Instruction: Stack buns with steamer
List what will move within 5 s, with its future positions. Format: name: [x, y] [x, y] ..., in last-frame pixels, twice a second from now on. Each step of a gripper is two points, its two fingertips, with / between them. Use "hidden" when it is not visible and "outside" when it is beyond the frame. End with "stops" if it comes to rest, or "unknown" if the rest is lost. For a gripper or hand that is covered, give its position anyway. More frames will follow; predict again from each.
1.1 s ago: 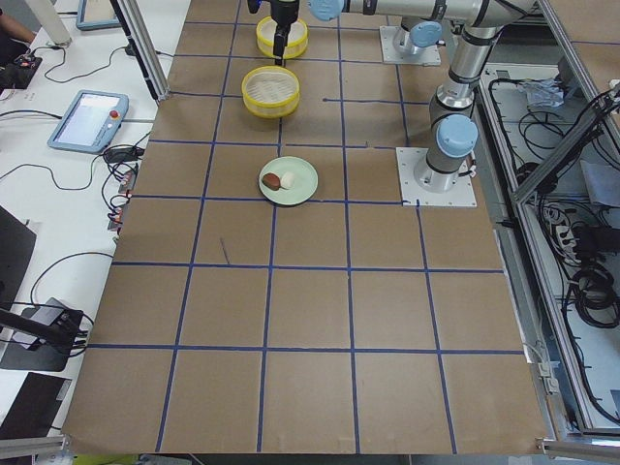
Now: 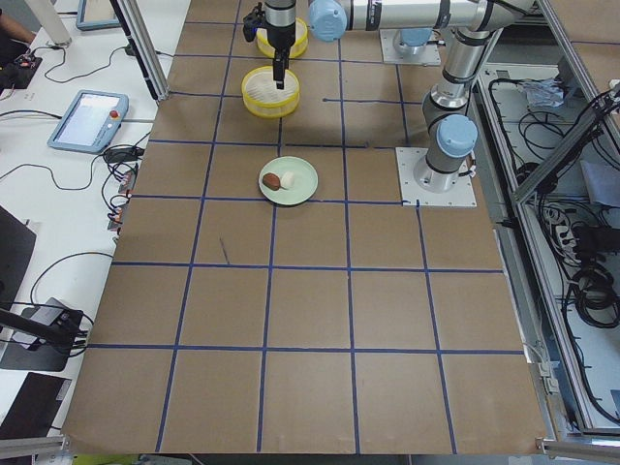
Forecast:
white bun: [288, 179] [288, 179] [286, 180] [284, 180] [280, 159] [274, 103] hidden hidden hidden hidden hidden
brown bun: [271, 181] [271, 181] [271, 180] [270, 180] [275, 176] [288, 168] [293, 166] [294, 166] stops
yellow steamer tray: [282, 37] [282, 37] [282, 37] [282, 37] [282, 37] hidden hidden hidden [261, 36] [265, 61] [268, 71]
left gripper: [280, 89]/[280, 84] [286, 138]/[281, 133] [286, 157]/[281, 152] [285, 173]/[281, 167] [282, 161]/[279, 154] [274, 105]/[275, 98] [272, 103]/[276, 94] [271, 122]/[279, 111] [270, 140]/[282, 127] [276, 169]/[290, 153] [287, 173]/[295, 164]
right gripper: outside outside outside outside [282, 22]/[282, 17] outside outside outside [268, 21]/[270, 16] [275, 47]/[277, 42] [278, 58]/[280, 53]

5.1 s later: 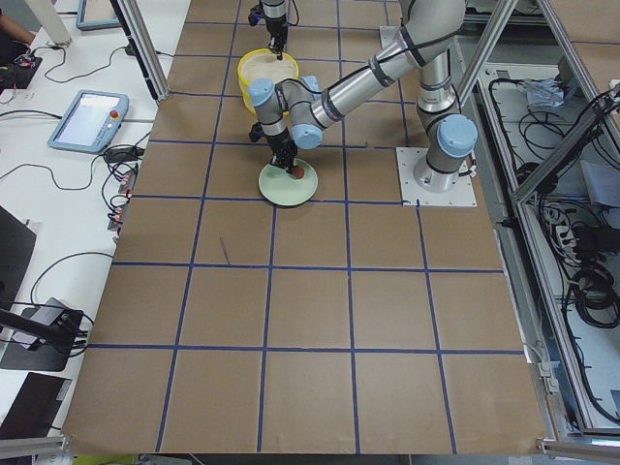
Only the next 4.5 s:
brown bun: [296, 171] hidden hidden hidden hidden hidden [262, 78] stops
left gripper: [291, 173]/[295, 166] [279, 141]/[283, 133] [267, 108]/[271, 101] [262, 86]/[267, 79] [266, 75]/[269, 69] [269, 64]/[271, 59] [273, 59]/[274, 54] [276, 61]/[277, 57] [280, 64]/[280, 60] [282, 65]/[282, 61]

